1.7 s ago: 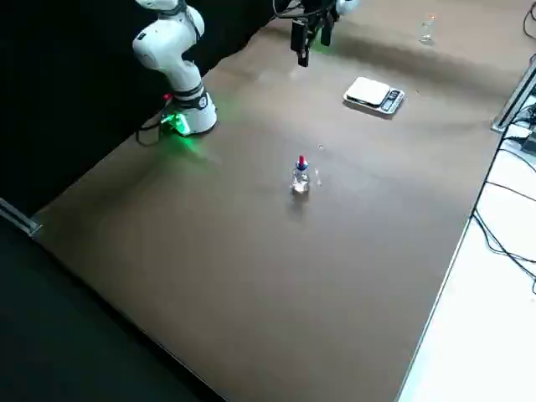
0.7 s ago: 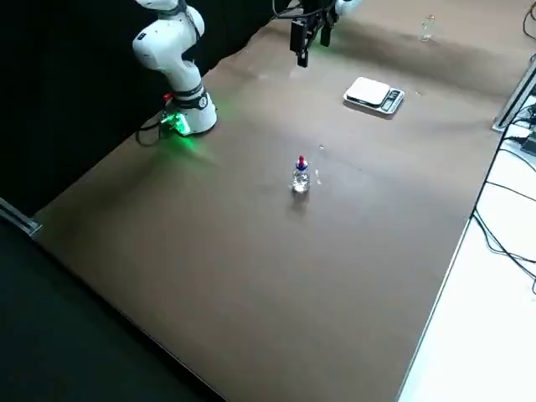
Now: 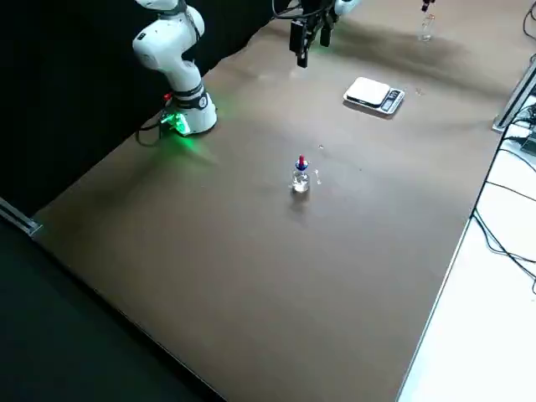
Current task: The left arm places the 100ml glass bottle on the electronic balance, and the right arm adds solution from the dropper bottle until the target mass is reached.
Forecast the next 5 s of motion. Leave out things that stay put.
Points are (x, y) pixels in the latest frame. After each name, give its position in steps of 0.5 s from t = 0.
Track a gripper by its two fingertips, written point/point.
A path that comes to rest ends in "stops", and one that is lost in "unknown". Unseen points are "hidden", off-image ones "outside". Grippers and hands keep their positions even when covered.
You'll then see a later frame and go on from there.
clear glass bottle: (427, 28) (427, 28) (429, 28) (432, 27) (435, 26) (425, 28) (415, 29) (401, 43) (390, 58) (382, 71) (379, 76)
left gripper: (303, 67)/(325, 45) (303, 67)/(325, 45) (302, 67)/(325, 45) (302, 67)/(325, 46) (301, 67)/(325, 46) (295, 85)/(319, 63) (289, 103)/(313, 80) (287, 104)/(311, 81) (283, 126)/(307, 102) (281, 149)/(303, 126) (286, 156)/(305, 136)
right gripper: (424, 11)/(433, 3) (423, 21)/(433, 11) (426, 24)/(435, 14) (431, 23)/(437, 14) (435, 23)/(440, 14) (427, 23)/(431, 15) (419, 24)/(422, 17) (405, 38)/(408, 30) (393, 54)/(397, 45) (385, 66)/(388, 58) (382, 70)/(386, 62)

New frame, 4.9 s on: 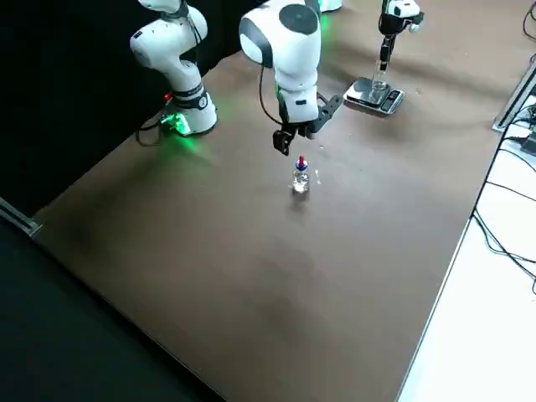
left gripper: (286, 155)/(305, 135) (288, 159)/(305, 144) (292, 162)/(305, 151) (297, 164)/(306, 157) stops

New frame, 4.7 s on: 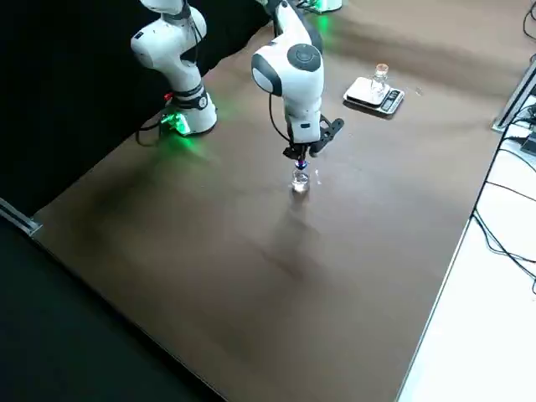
dropper with red bulb: (301, 168) (302, 168) (302, 168) (302, 166) (301, 163) (301, 156) (301, 148) (302, 142) (312, 124) (322, 107) (332, 89)
left gripper: (300, 162)/(303, 159) (300, 162)/(304, 158) (301, 161)/(304, 158) (301, 160)/(305, 156) (300, 156)/(304, 152) (300, 148)/(304, 144) (300, 140)/(304, 137) (301, 134)/(305, 130) (311, 116)/(315, 113) (321, 99)/(325, 96) (331, 81)/(335, 78)

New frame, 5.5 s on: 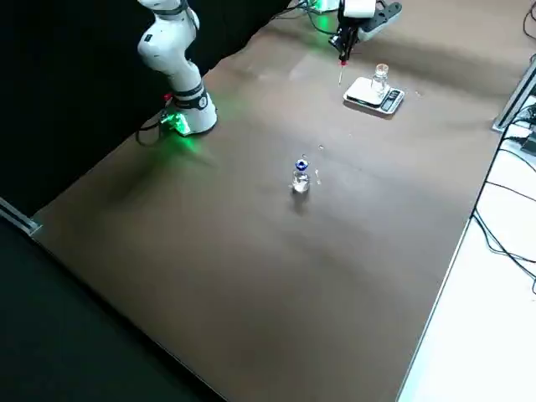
dropper with red bulb: (342, 70) (353, 59) (364, 49) (374, 43) (379, 44) (384, 45) (385, 50) (384, 57) stops
left gripper: (342, 61)/(346, 59) (353, 50)/(357, 48) (364, 40)/(369, 37) (374, 33)/(378, 30) (379, 34)/(383, 31) (384, 35)/(388, 32) (385, 40)/(389, 38) (384, 48)/(388, 45) stops

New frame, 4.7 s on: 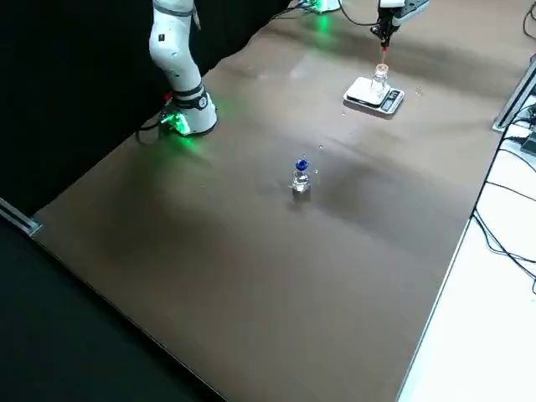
dropper with red bulb: (384, 57) (386, 54) (389, 51) (373, 68) (345, 100) (327, 119) (316, 131) (305, 143) (303, 148) stops
left gripper: (384, 48)/(387, 45) (386, 44)/(390, 41) (389, 40)/(393, 38) (373, 58)/(378, 55) (345, 89)/(350, 86) (327, 110)/(331, 106) (316, 122)/(320, 118) (304, 134)/(309, 131) (302, 140)/(306, 137) (304, 141)/(307, 139) (305, 142)/(309, 139)

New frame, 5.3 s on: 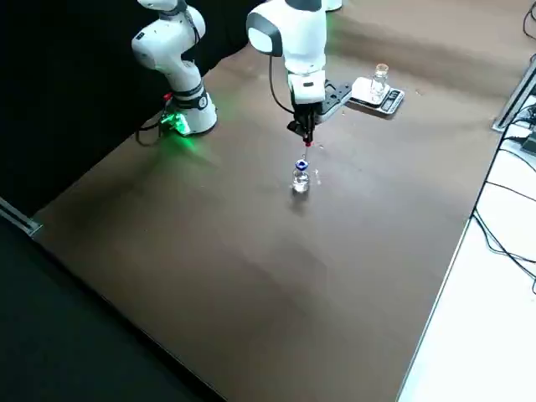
dropper with red bulb: (307, 152) (306, 152) (305, 152) (304, 151) (303, 151) (299, 152) (299, 153) (300, 154) (301, 157) (301, 159) (301, 162)
left gripper: (307, 143)/(310, 140) (305, 144)/(309, 140) (304, 144)/(308, 140) (303, 143)/(306, 140) (301, 142)/(305, 139) (296, 144)/(299, 140) (296, 145)/(299, 141) (297, 146)/(301, 143) (299, 148)/(303, 145) (301, 147)/(307, 142) (305, 139)/(316, 127)

